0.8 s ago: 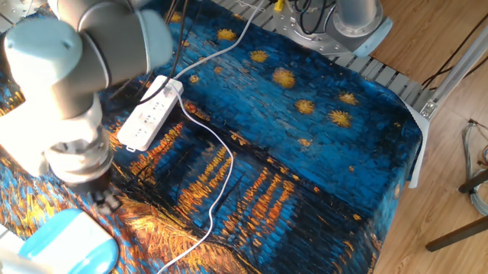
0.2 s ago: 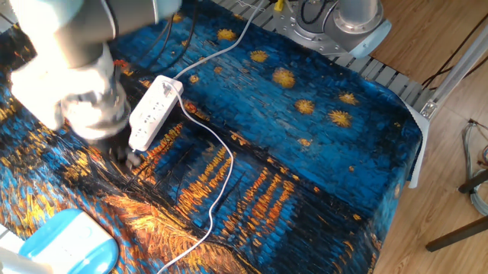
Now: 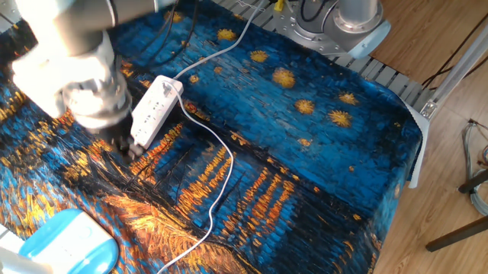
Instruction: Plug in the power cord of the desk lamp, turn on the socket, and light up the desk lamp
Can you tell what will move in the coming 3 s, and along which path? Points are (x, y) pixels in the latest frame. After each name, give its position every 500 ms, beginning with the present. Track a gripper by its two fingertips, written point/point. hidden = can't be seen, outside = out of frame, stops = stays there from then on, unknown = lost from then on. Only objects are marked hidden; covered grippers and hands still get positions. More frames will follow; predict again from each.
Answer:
gripper: (129, 164)/(128, 164) (135, 144)/(135, 144) (134, 135)/(133, 134) (145, 116)/(145, 116) (150, 113)/(150, 113) (144, 122)/(144, 122) (140, 128)/(140, 128)

